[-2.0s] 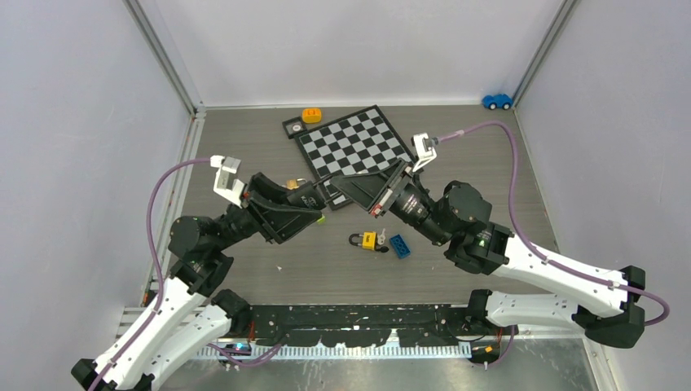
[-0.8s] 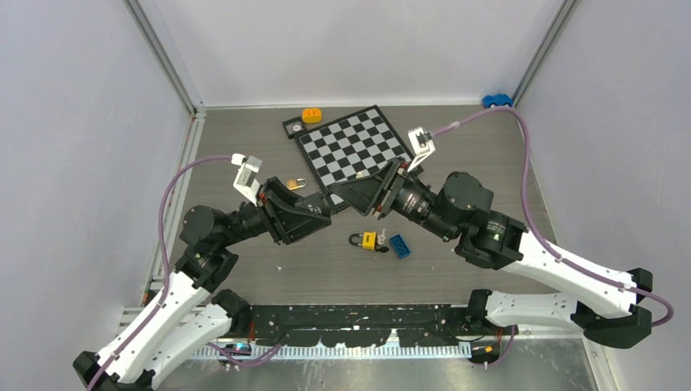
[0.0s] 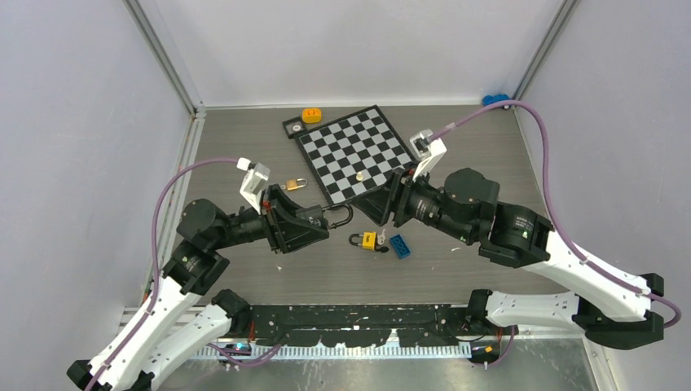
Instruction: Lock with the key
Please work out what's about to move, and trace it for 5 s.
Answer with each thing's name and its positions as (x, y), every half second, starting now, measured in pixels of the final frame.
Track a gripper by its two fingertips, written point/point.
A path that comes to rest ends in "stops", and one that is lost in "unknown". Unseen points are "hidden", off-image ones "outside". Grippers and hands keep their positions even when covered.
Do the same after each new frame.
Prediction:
black padlock: (325, 217) (325, 218) (325, 216) (322, 215) (320, 213) (318, 208) (314, 201) (308, 198) hidden hidden (317, 257)
robot's left gripper: (326, 221)/(328, 230) (327, 222)/(329, 230) (327, 221)/(329, 229) (327, 220)/(329, 227) (326, 218)/(329, 225) (327, 215)/(329, 222) (325, 206)/(327, 213) (324, 202)/(325, 210) (324, 235)/(320, 248) (329, 252)/(324, 264) (332, 241)/(326, 260)
robot's right gripper: (354, 200)/(366, 195) (341, 212)/(351, 207) (343, 210)/(346, 209) (338, 211)/(341, 208) (331, 211)/(334, 209) (330, 209)/(333, 206) (324, 198)/(327, 195) (316, 197)/(320, 194) (268, 229)/(271, 224) (282, 240)/(284, 237) (305, 251)/(308, 248)

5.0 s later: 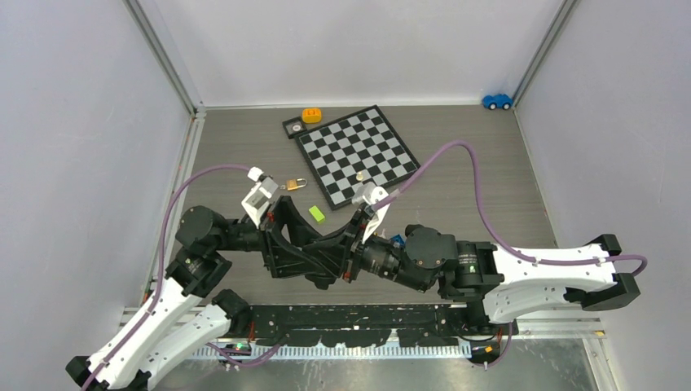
black padlock: (317, 258) (317, 251) (317, 245) (320, 241) (323, 238) (325, 235) (323, 229) (327, 223) (316, 206) (303, 192) (303, 192)
black-headed key: (322, 281) (319, 274) (318, 267) (321, 264) (324, 261) (326, 257) (323, 252) (326, 247) (320, 231) (312, 218) (312, 218)
robot's left gripper: (331, 241)/(326, 261) (333, 234)/(328, 253) (336, 231)/(330, 247) (336, 232)/(330, 247) (337, 225)/(330, 244) (335, 224)/(328, 244) (334, 228)/(332, 237) (336, 228)/(335, 234) (318, 199)/(320, 203) (310, 188)/(312, 192) (311, 189)/(313, 192)
robot's right gripper: (304, 251)/(307, 248) (307, 241)/(310, 238) (308, 231)/(310, 228) (310, 227)/(312, 224) (314, 224)/(317, 221) (317, 216)/(319, 214) (316, 211)/(318, 209) (316, 209)/(332, 195) (341, 230)/(352, 214) (311, 246)/(319, 232) (310, 237)/(316, 227)

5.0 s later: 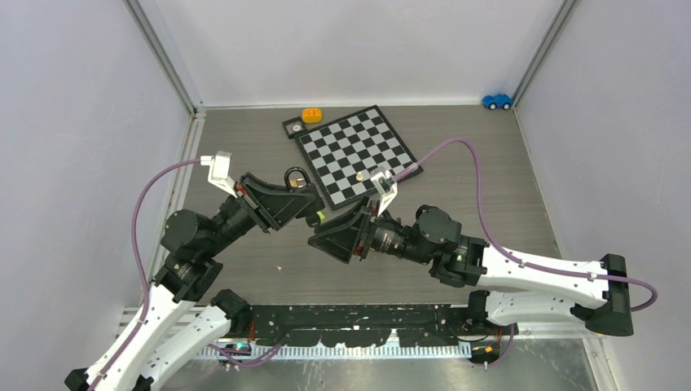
black padlock: (303, 192) (304, 193) (304, 192) (307, 200) (304, 195) (307, 192) (343, 207) (401, 211) (406, 212) (407, 213) hidden
black-headed key: (312, 218) (313, 219) (312, 219) (312, 228) (321, 258) (331, 287) hidden (429, 225) (429, 225) (429, 225) hidden
robot's left gripper: (311, 189)/(313, 192) (312, 190)/(314, 194) (312, 190)/(313, 193) (313, 193)/(314, 196) (312, 190)/(314, 193) (299, 191)/(305, 192) (345, 212)/(351, 211) (407, 213)/(412, 213) (396, 206)/(419, 207) (360, 182)/(387, 186) (289, 219)/(319, 218)
robot's right gripper: (310, 238)/(316, 227) (312, 224)/(318, 216) (311, 221)/(312, 221) (310, 228)/(310, 228) (315, 285)/(315, 285) (350, 269)/(350, 269) (400, 215)/(400, 215) (421, 221)/(438, 232) (429, 218)/(450, 229) (425, 225)/(446, 235) (375, 229)/(398, 224)

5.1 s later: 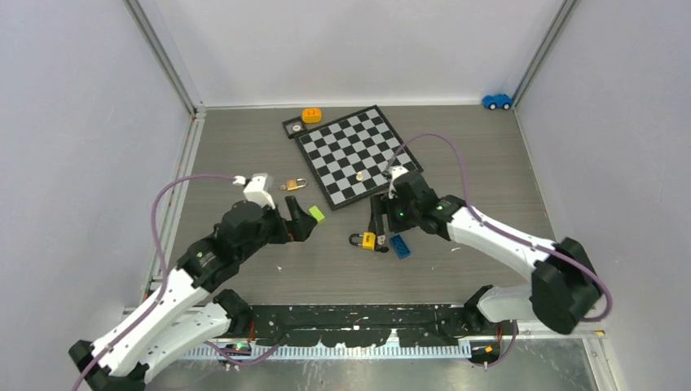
yellow padlock with keys: (367, 241) (367, 241) (367, 241) (367, 241) (349, 230) (335, 234) (335, 229) (334, 228) (333, 230) (329, 226) (324, 221)
robot's left gripper: (286, 220)/(315, 219) (267, 230)/(298, 228) (266, 230)/(297, 228) (263, 229)/(294, 226) (282, 214)/(308, 218) (314, 212)/(331, 218) (324, 217)/(330, 220) (327, 218)/(328, 218) (327, 221)/(328, 222) (320, 211)/(321, 212) (316, 209)/(317, 210)
robot's right gripper: (372, 229)/(394, 223) (365, 245)/(377, 226) (367, 251)/(374, 230) (369, 249)/(374, 234) (348, 236)/(357, 220) (331, 246)/(340, 228) (330, 240)/(340, 223) (331, 239)/(341, 222) (331, 239)/(348, 213) (349, 215)/(370, 215) (335, 212)/(347, 223)

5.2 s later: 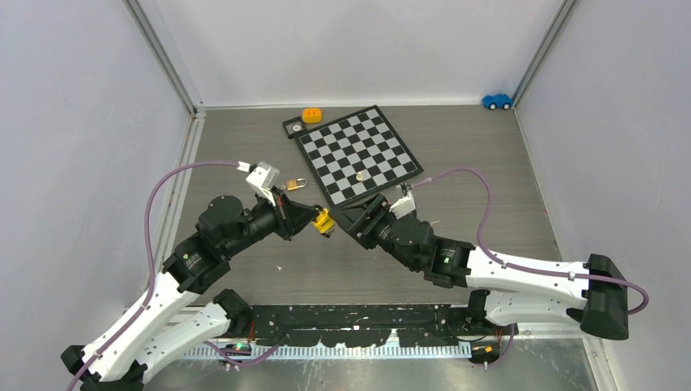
yellow padlock with keys: (323, 221) (322, 221) (322, 221) (320, 221) (320, 225) (321, 230) (328, 244) (336, 264) (339, 271) (338, 269) (323, 218)
robot's left gripper: (315, 209)/(317, 209) (315, 208)/(316, 209) (315, 208)/(316, 209) (315, 208)/(316, 209) (315, 212)/(316, 212) (315, 216)/(316, 217) (323, 227)/(324, 228) (333, 250)/(333, 251) (334, 255)/(334, 256) (319, 221)/(326, 256) (306, 192)/(318, 220)
robot's right gripper: (332, 213)/(341, 223) (328, 214)/(338, 224) (326, 215)/(335, 223) (324, 216)/(330, 222) (323, 218)/(330, 225) (322, 223)/(330, 229) (338, 236)/(357, 226) (338, 259)/(344, 231) (334, 263)/(335, 257) (337, 261)/(337, 259) (331, 206)/(331, 205)

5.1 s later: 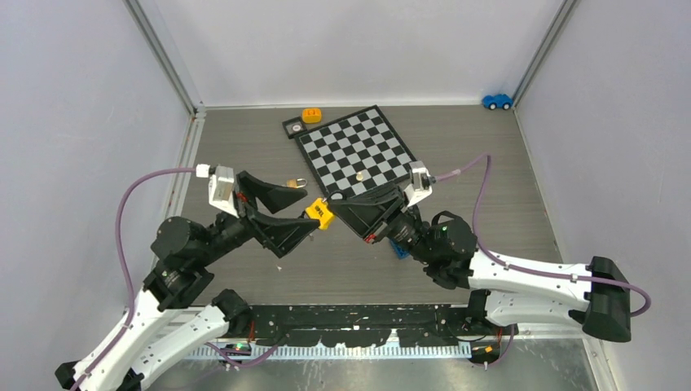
yellow padlock with keys: (322, 212) (337, 210) (341, 199) (349, 186) (336, 192) (333, 194) (325, 209) (326, 223) (327, 238) (324, 245) (320, 244)
robot's left gripper: (307, 189)/(320, 217) (316, 181)/(324, 203) (322, 185)/(329, 209) (326, 190)/(340, 216) (338, 193)/(347, 208) (340, 198)/(345, 207) (334, 224)/(336, 234) (337, 247)/(335, 257) (339, 250)/(336, 259) (338, 253)/(335, 262) (331, 246)/(329, 258)
robot's right gripper: (331, 202)/(331, 201) (342, 193)/(342, 192) (346, 182)/(346, 182) (353, 170)/(354, 170) (338, 181)/(339, 181) (342, 176)/(352, 190) (374, 224)/(390, 200) (369, 257)/(366, 222) (348, 245)/(344, 229) (348, 238)/(348, 237) (338, 239)/(338, 237)

